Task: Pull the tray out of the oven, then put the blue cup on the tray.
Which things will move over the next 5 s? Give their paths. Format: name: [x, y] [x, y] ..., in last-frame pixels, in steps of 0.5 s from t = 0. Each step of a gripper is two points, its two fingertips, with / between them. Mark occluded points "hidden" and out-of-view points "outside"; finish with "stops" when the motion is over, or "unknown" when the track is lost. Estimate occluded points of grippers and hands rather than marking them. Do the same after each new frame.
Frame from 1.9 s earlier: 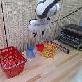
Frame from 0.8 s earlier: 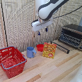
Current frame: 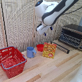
gripper: [52, 30]/[46, 35] [54, 30]/[49, 36] [58, 30]/[54, 36] [63, 31]/[60, 37] [69, 31]/[65, 37] [71, 33]/[67, 38] [72, 35]/[69, 40] [72, 36]/[69, 40] [72, 36]/[71, 38] [72, 36]/[71, 37] [70, 37]/[69, 38]

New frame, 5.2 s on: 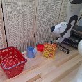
dark oven tray: [73, 37] [72, 37] [71, 37] [71, 38] stops
gripper: [69, 37]/[68, 38] [67, 37]/[66, 39] [67, 38]/[66, 39] [67, 38]/[65, 40] [67, 38]/[64, 41] [66, 33]/[62, 38] [65, 30]/[60, 35] [60, 31]/[55, 36] [56, 33]/[50, 37] [51, 34]/[45, 36] [46, 34]/[39, 35]

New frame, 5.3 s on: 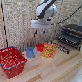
blue cup: [31, 52] [31, 52] [31, 52] [31, 52] [31, 52] [31, 52] [31, 52] [31, 52] [32, 53] [33, 53] [32, 50]
gripper: [44, 33]/[37, 33] [39, 36]/[32, 36] [39, 39]/[32, 39] [36, 44]/[29, 44] [37, 47]/[30, 48] [38, 48]/[31, 49] [39, 48]/[32, 49] [39, 51]/[33, 52] [39, 52]/[34, 53] [37, 52]/[35, 52] [35, 51]/[35, 51]

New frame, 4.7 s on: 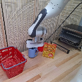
blue cup: [33, 52] [32, 49] [33, 40] [36, 31] [42, 29] [50, 28] [57, 29] [64, 31] [67, 33] [69, 34] [69, 34]
gripper: [36, 52]/[35, 52] [35, 49]/[35, 49] [36, 40]/[36, 40] [40, 32]/[40, 32] [46, 30]/[46, 30] [55, 29]/[54, 29] [61, 29]/[61, 29] [68, 30]/[68, 30] [72, 32]/[72, 32] [73, 33]/[73, 33] [74, 34]/[72, 34]

